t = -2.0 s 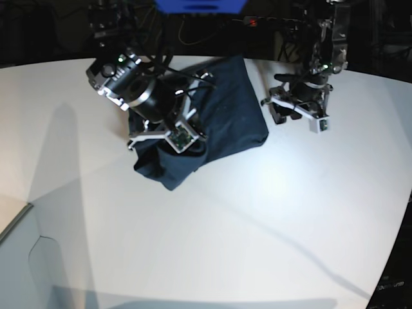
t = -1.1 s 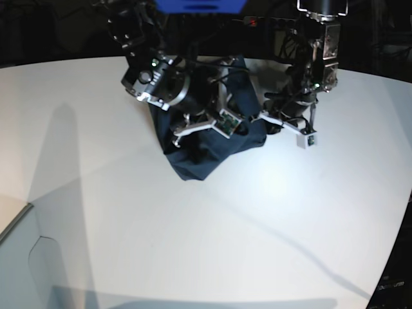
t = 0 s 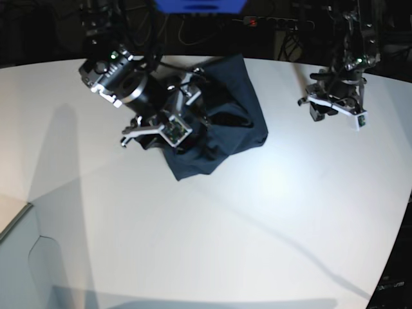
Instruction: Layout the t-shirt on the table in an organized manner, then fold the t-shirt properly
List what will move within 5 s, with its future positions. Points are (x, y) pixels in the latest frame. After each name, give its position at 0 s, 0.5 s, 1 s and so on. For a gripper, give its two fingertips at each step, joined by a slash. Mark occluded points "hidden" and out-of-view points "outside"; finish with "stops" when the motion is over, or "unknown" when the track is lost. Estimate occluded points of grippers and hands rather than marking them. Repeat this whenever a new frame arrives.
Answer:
dark navy t-shirt: (207, 116) (207, 116) (207, 116) (207, 116) (207, 116) (207, 116) (207, 116) (214, 115) (216, 116) stops
robot's left gripper: (328, 113)/(316, 118) (329, 116)/(317, 121) (329, 116)/(317, 121) (334, 123)/(322, 127) (352, 115)/(336, 122) (352, 111)/(333, 120) (352, 112)/(333, 120) (352, 111)/(333, 119) (351, 111)/(332, 119) (332, 95)/(311, 106) (273, 103)/(246, 114)
robot's right gripper: (206, 124)/(183, 145) (207, 96)/(187, 117) (218, 80)/(216, 82) (221, 71)/(206, 95) (223, 107)/(208, 129) (217, 120)/(211, 130) (236, 145)/(234, 148) (270, 136)/(269, 139) (281, 122)/(271, 140) (237, 148)/(220, 169) (207, 147)/(189, 166)

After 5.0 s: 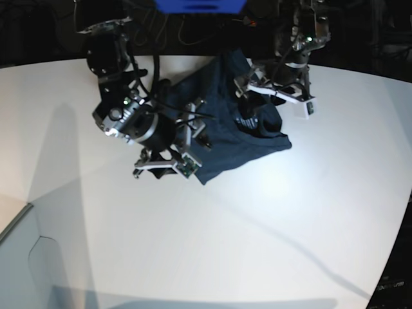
dark navy t-shirt: (218, 118) (218, 118) (223, 115) (228, 112) (230, 110) (232, 108) (233, 108) (229, 111) (216, 149) (173, 147) (155, 131)
robot's left gripper: (273, 103)/(246, 114) (257, 112)/(243, 120) (257, 110)/(256, 110) (264, 97)/(263, 98) (273, 84)/(255, 97) (277, 84)/(257, 98) (290, 81)/(272, 97) (265, 103)/(262, 105) (248, 162)/(245, 162) (187, 176)/(185, 173) (162, 171)/(162, 163)
robot's right gripper: (207, 147)/(189, 166) (203, 144)/(185, 163) (201, 145)/(183, 165) (201, 144)/(183, 164) (201, 144)/(183, 163) (201, 145)/(183, 164) (201, 141)/(184, 160) (194, 148)/(176, 167) (141, 170)/(120, 182) (104, 170)/(82, 177) (86, 155)/(65, 159)

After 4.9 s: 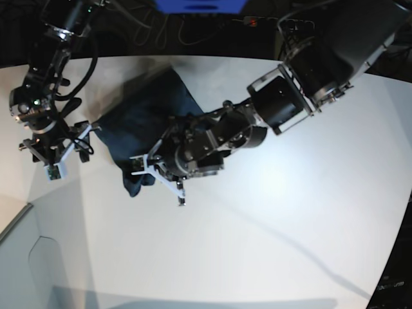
dark navy t-shirt: (155, 131) (156, 132) (156, 132) (161, 130) (162, 130) (161, 128) (161, 127) (161, 127) (161, 127) (161, 132) (162, 140)
robot's left gripper: (165, 168)/(164, 164) (156, 199)/(152, 173) (242, 223)/(224, 204) (325, 170)/(302, 159) (342, 128)/(320, 119) (337, 111)/(317, 103) (338, 112)/(316, 104) (337, 114)/(316, 106) (337, 117)/(316, 109) stops
robot's right gripper: (86, 160)/(65, 165) (87, 148)/(65, 152) (102, 128)/(81, 133) (121, 110)/(98, 118) (157, 111)/(156, 111) (166, 100)/(166, 100) (165, 145)/(159, 150) (182, 145)/(169, 154) (185, 159)/(173, 169) (183, 171)/(182, 172) (182, 187)/(178, 190)

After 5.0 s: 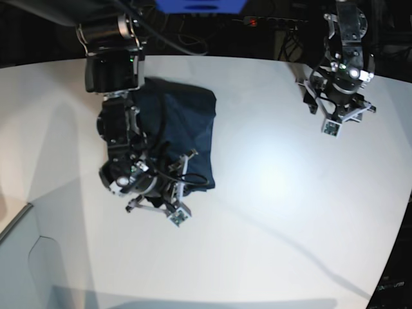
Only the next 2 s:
robot's left gripper: (338, 119)/(316, 111) (343, 122)/(321, 115) (382, 74)/(382, 74) outside outside
robot's right gripper: (182, 187)/(178, 190) (148, 189)/(136, 196) (81, 95)/(80, 96) (92, 22)/(91, 22) (132, 2)/(131, 2)

